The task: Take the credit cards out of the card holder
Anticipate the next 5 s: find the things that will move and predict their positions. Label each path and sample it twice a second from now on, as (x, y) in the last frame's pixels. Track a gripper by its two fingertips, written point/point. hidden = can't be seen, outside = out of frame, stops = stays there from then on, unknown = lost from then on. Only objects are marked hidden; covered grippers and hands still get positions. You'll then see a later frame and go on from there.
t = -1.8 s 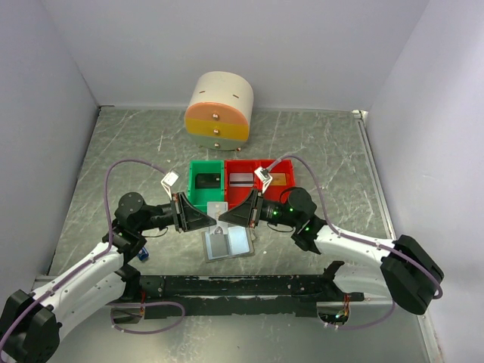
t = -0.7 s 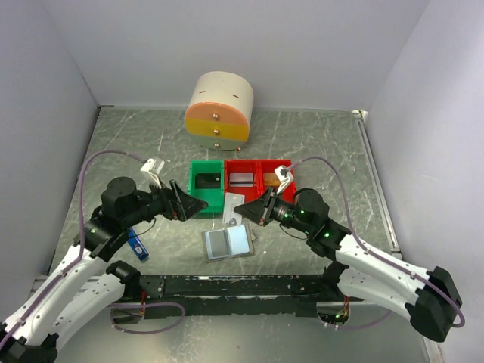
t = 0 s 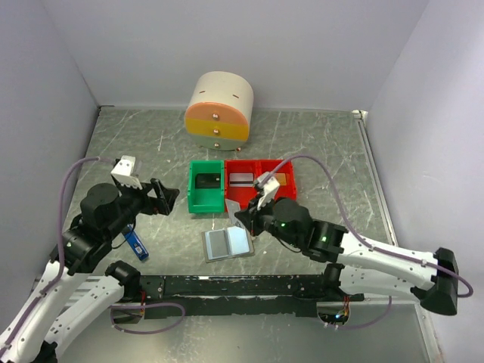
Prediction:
robot's left gripper: (153, 184)/(178, 189) (153, 189)/(179, 193) (143, 186)/(169, 186) (136, 186)/(162, 183) (134, 184)/(161, 182) stops
robot's right gripper: (236, 213)/(237, 212) (254, 190)/(255, 189) (248, 182)/(248, 181) (242, 179)/(242, 178) (241, 179)/(242, 178) (240, 172)/(240, 171) (240, 176)/(241, 174) (241, 181)/(243, 173) (240, 184)/(244, 171) (239, 178)/(249, 165) (230, 202)/(246, 196)

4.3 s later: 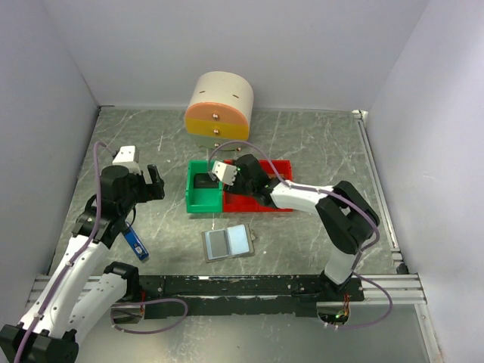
robot's left gripper: (136, 183)/(162, 181) (137, 183)/(163, 181) (138, 183)/(164, 182) (133, 182)/(160, 180) (134, 182)/(160, 180) (134, 182)/(161, 181) (135, 183)/(161, 181) (135, 183)/(162, 181) (136, 183)/(162, 181) (152, 188)/(174, 184) (184, 240)/(196, 232)
robot's right gripper: (240, 184)/(244, 170) (235, 180)/(255, 168) (219, 234)/(235, 230) (206, 239)/(224, 235) (209, 242)/(227, 238) (209, 244)/(226, 239) (209, 243)/(224, 239) stops

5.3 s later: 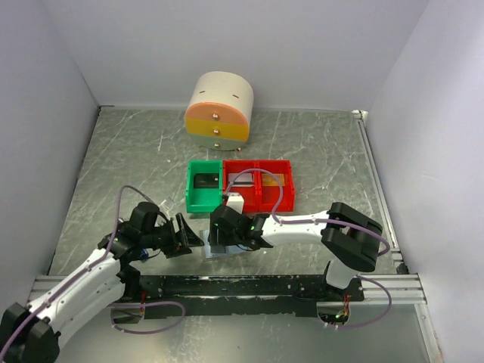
black credit card: (218, 243) (218, 243) (218, 243) (218, 243) (219, 242) (219, 242) (218, 241) (215, 235) (214, 234) hidden hidden
grey card holder with clear sleeves: (225, 242) (225, 241) (225, 241) (226, 241) (226, 241) (226, 240) (225, 240) (219, 235) (216, 235) (230, 240) (231, 241)
robot's left gripper: (191, 251)/(203, 243) (206, 251)/(214, 249) (206, 249)/(213, 247) (207, 248)/(213, 246) (211, 247)/(214, 246) (212, 247)/(216, 246) (213, 245)/(215, 245) (210, 237)/(210, 237) (212, 236)/(212, 236) (226, 241)/(230, 242) (236, 245)/(247, 248)
robot's right gripper: (209, 239)/(225, 239) (209, 238)/(224, 238) (209, 238)/(224, 238) (209, 238)/(224, 238) (208, 237)/(227, 237) (211, 238)/(225, 238) (212, 236)/(227, 237) (226, 230)/(243, 232) (231, 230)/(246, 233) (242, 228)/(256, 233) (248, 227)/(264, 233)

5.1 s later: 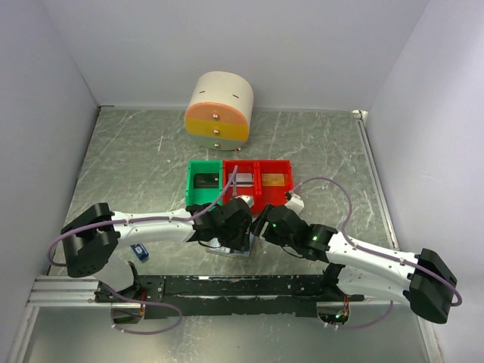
robot's left gripper: (239, 246)/(250, 249) (227, 237)/(242, 241) (214, 236)/(228, 237) (227, 244)/(239, 245) (232, 245)/(241, 246) (235, 247)/(239, 247) stops
robot's right gripper: (250, 226)/(265, 233) (248, 227)/(261, 231) (232, 234)/(242, 235) (239, 238)/(248, 241) stops

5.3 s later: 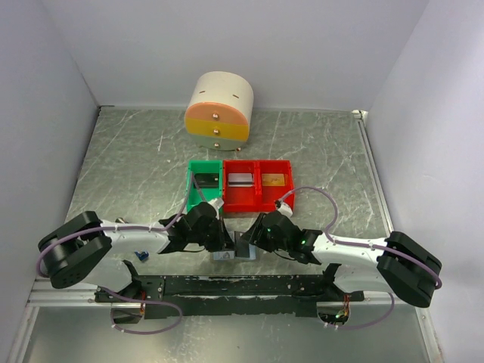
black credit card: (242, 244) (238, 245) (236, 244) (237, 243) (237, 243) (233, 240) (218, 231) (206, 224) (210, 218) (218, 215) (223, 215)
robot's left gripper: (236, 248)/(236, 248) (232, 249)/(232, 249) (230, 249)/(230, 249) (231, 246)/(232, 245) (234, 248)/(236, 248) (231, 245)/(231, 245) (217, 236)/(217, 236) (206, 230)/(206, 230) (209, 226)/(209, 226) (213, 220)/(213, 220) (220, 223)/(220, 223)
robot's right gripper: (242, 237)/(252, 241) (242, 237)/(251, 241) (237, 234)/(247, 237) (237, 239)/(248, 242) (236, 240)/(246, 243) (243, 239)/(253, 242) (234, 232)/(244, 234) (228, 239)/(239, 241) (231, 219)/(248, 221) (245, 209)/(256, 212) (236, 215)/(239, 216)

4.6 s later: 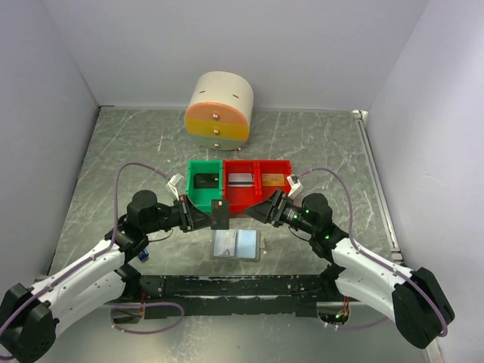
black credit card: (220, 214) (224, 216) (224, 216) (224, 216) (224, 216) (226, 209) (228, 205) hidden hidden hidden hidden
robot's left gripper: (216, 221)/(216, 221) (220, 223)/(220, 223) (221, 221)/(221, 221) (220, 222)/(220, 222) (219, 223)/(219, 224) (194, 198)/(209, 199) (147, 188)/(171, 184) (129, 192)/(153, 185) (120, 187)/(144, 179) (115, 186)/(140, 178) (115, 186)/(139, 177)
robot's right gripper: (244, 210)/(252, 213) (234, 215)/(236, 215) (228, 218)/(228, 218) (225, 217)/(225, 217) (226, 215)/(226, 215) (230, 206)/(230, 206) (223, 203)/(224, 203) (210, 181)/(211, 181) (205, 179)/(205, 178) (205, 180)/(205, 179) (204, 173)/(204, 172)

